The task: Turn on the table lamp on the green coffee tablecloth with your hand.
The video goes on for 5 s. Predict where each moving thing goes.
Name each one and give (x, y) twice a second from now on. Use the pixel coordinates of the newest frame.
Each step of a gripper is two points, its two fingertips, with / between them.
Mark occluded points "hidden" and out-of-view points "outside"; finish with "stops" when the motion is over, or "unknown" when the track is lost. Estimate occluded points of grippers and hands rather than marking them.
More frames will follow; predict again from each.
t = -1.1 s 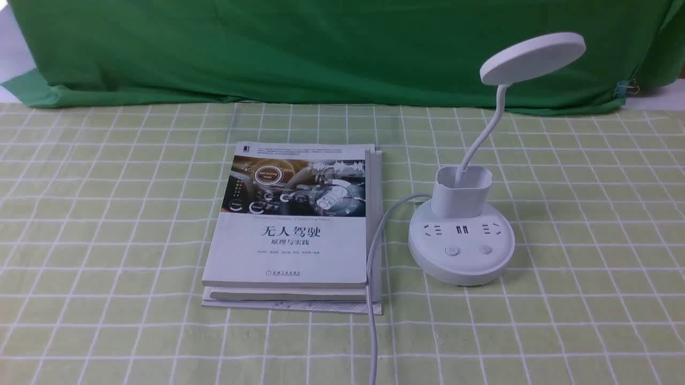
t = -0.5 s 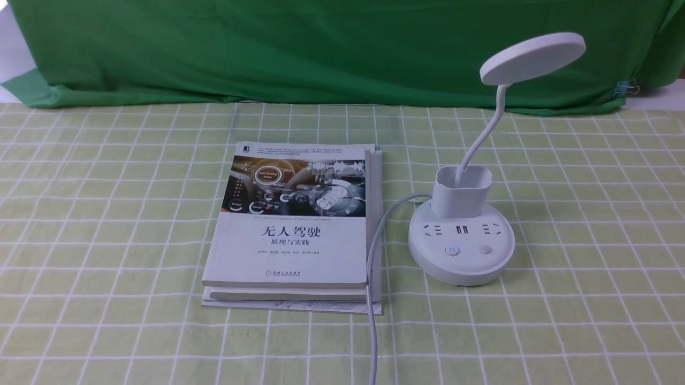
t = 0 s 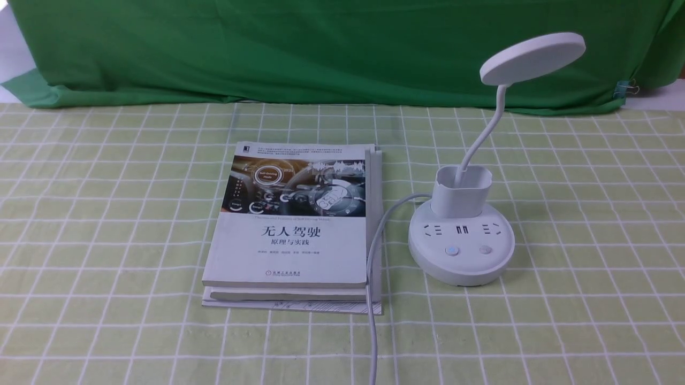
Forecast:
black robot gripper: outside outside outside (521, 256)/(516, 242) (504, 250)/(499, 237) (481, 243)/(475, 230) (470, 245)/(463, 231) (535, 300)/(527, 282) (590, 317)/(583, 294) outside outside

